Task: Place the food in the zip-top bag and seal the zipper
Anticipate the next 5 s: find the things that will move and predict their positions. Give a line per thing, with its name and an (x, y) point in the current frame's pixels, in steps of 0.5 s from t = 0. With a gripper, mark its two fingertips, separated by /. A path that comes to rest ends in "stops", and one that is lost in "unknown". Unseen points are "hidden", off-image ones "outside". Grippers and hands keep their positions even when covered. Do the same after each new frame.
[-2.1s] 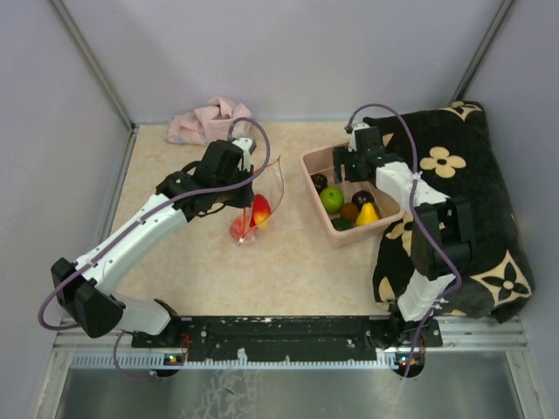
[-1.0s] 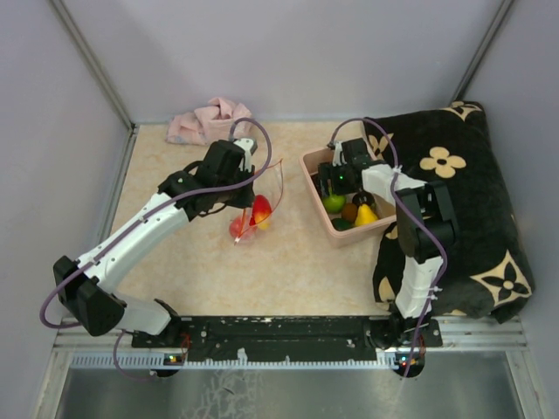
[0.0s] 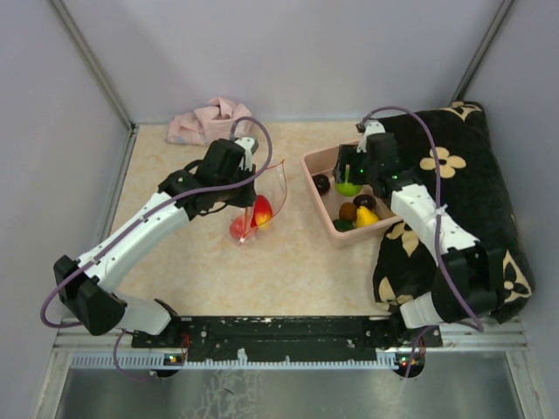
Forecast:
green apple: (348, 183) (348, 192) (347, 196) (346, 192) (345, 188) (343, 185) (342, 181) (345, 178) (347, 174) (331, 174) (293, 183)
robot's right gripper: (335, 172)/(356, 171) (337, 170)/(359, 170) (331, 185)/(354, 185) (326, 184)/(352, 183) (330, 192)/(355, 189) (329, 184)/(354, 181) (329, 181)/(353, 179) (331, 177)/(352, 176) (337, 169)/(358, 168) (319, 175)/(340, 168) (273, 190)/(288, 176)

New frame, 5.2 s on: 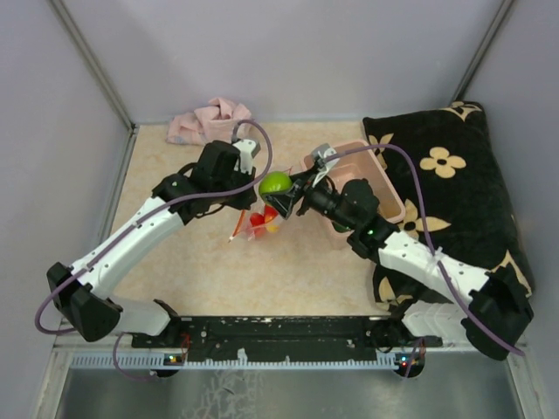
clear zip-top bag with orange zipper: (264, 204) (259, 211) (258, 211) (258, 211) (262, 205) (263, 201) (260, 200) (258, 199) (258, 198) (255, 196) (252, 196)
green apple: (275, 187) (279, 194) (264, 216) (263, 218) (266, 215) (266, 218) (261, 222) (259, 223) stops
red-yellow mango: (272, 217) (260, 221) (253, 224) (254, 223) (260, 212) (267, 203) (268, 202) (266, 202) (264, 202) (260, 201) (259, 200)
pinkish-red peach: (255, 224) (240, 237) (238, 242) (238, 240) (248, 238) hidden hidden hidden hidden hidden hidden
robot's left gripper: (256, 199)/(256, 199) (258, 202)/(258, 202) (258, 203)/(258, 203) (256, 201)/(256, 201) (253, 200)/(253, 200) (243, 194)/(243, 194) (244, 195)/(244, 195) (245, 195)/(245, 195) (245, 195)/(245, 195) (241, 193)/(241, 193) (240, 192)/(240, 192)
robot's right gripper: (264, 193)/(279, 179) (268, 199)/(286, 188) (261, 197)/(283, 184) (278, 188)/(299, 179) (285, 199)/(286, 198) (281, 175)/(281, 174) (281, 179)/(293, 174) (330, 183)/(351, 179) (343, 210)/(367, 206) (336, 220)/(358, 215) (331, 208)/(353, 204)

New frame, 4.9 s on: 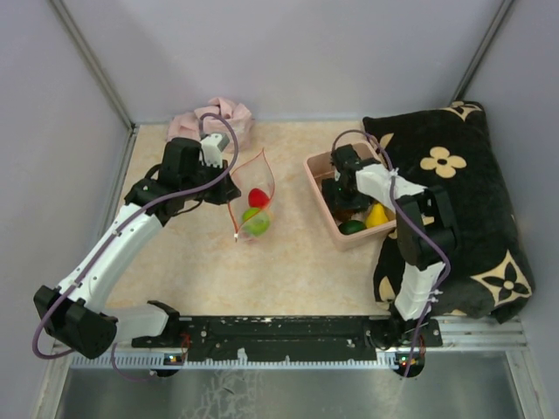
pink plastic bin: (355, 196) (355, 196) (346, 201) (341, 203) (336, 204) stops
dark plum: hidden (332, 191) hidden hidden (326, 196) (326, 192) (327, 184) (327, 176) (310, 185) (291, 195) (273, 204)
dark plum: hidden (366, 204) hidden hidden (348, 216) (348, 216) (348, 216) (348, 216) hidden hidden hidden
brown kiwi: (342, 211) (341, 211) (331, 215) (326, 216) stops
dark green avocado: (352, 228) (352, 228) (333, 231) (325, 231) (320, 231) stops
yellow pear: (376, 216) (376, 216) (360, 224) (352, 228) (347, 231) stops
robot's right gripper: (332, 215)/(354, 212) (340, 204)/(365, 200) (325, 228)/(349, 223) (312, 201)/(335, 198) (314, 193)/(339, 194) (314, 195)/(335, 197) (319, 195)/(337, 196) (321, 172)/(342, 172) (288, 170)/(309, 163) (252, 183)/(270, 172) (251, 181)/(275, 168)

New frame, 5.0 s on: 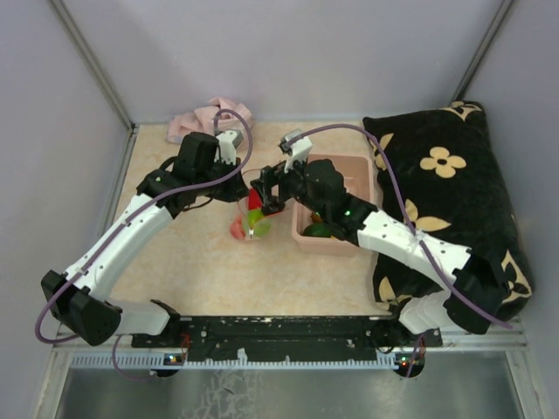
clear zip-top bag with orange zipper: (257, 205) (259, 205) (261, 203) (264, 195) (266, 189) (262, 192) (258, 194) (256, 196) stops
green apple: (256, 223) (255, 224) (254, 224) (264, 221) (271, 218) (262, 221) (256, 223) (253, 224) stops
dark plum: (273, 204) (272, 206) (272, 207) (275, 195) (276, 182) (270, 179) (265, 180) (260, 183) (257, 184) stops
dark green avocado: (318, 231) (318, 231) (318, 231) (318, 231) (318, 231) (318, 231) (318, 231) (317, 232) (322, 228) (330, 221) (338, 215)
red-yellow mango: (258, 202) (257, 203) (256, 203) (271, 202) (282, 200) (272, 201) (265, 204) (259, 205) (256, 206) stops
pinkish-red peach: (242, 228) (240, 229) (240, 229) hidden hidden (264, 225) (253, 227) (248, 230) stops
robot's right gripper: (251, 181)/(275, 168) (270, 173)/(296, 160) (298, 191)/(322, 183) (288, 197)/(291, 196) (282, 168)/(282, 168) (292, 186)/(307, 181) (319, 212)/(340, 207) (322, 231)/(345, 224) (320, 240)/(343, 232) (325, 206)/(348, 203) (329, 192)/(354, 189)

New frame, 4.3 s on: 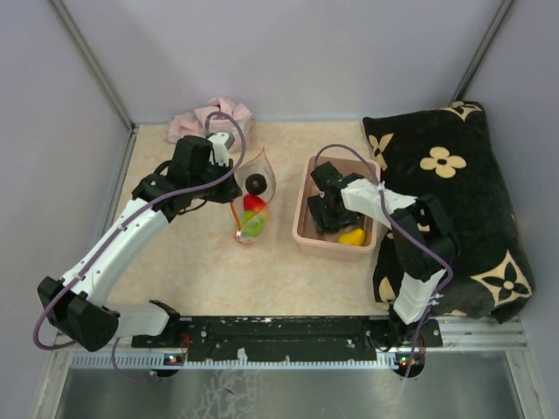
clear zip-top bag with orange zipper: (253, 196) (252, 196) (252, 196) (252, 196) (252, 196) (253, 196) (256, 199) (259, 202) (258, 203) (256, 207) (255, 209)
dark plum: hidden hidden hidden hidden hidden hidden hidden (300, 175) (270, 190) (268, 205) (268, 209)
dark green avocado: (327, 223) (335, 218) (343, 212) (346, 213) (345, 214) (345, 214) (344, 213) (345, 213) hidden hidden (345, 213)
robot's right gripper: (323, 231)/(345, 225) (328, 188)/(353, 186) (336, 193)/(360, 188) (344, 197)/(366, 190) (349, 194)/(367, 188) (348, 189)/(367, 184) (340, 170)/(362, 167) (293, 176)/(314, 167) (255, 190)/(271, 177) (253, 190)/(273, 177) (257, 189)/(279, 175)

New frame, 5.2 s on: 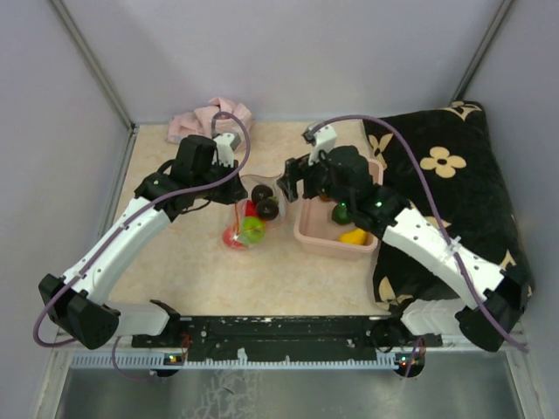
brown kiwi: (329, 191) (329, 191) (329, 191) hidden hidden hidden hidden (285, 191) (277, 197) (266, 207) (270, 218)
robot's right gripper: (279, 180)/(303, 169) (323, 179)/(347, 176) (323, 194)/(347, 192) (321, 197)/(345, 197) (325, 195)/(344, 195) (328, 185)/(348, 185) (328, 176)/(349, 175) (294, 191)/(314, 180) (259, 210)/(274, 192) (255, 210)/(274, 191) (264, 205)/(285, 188)

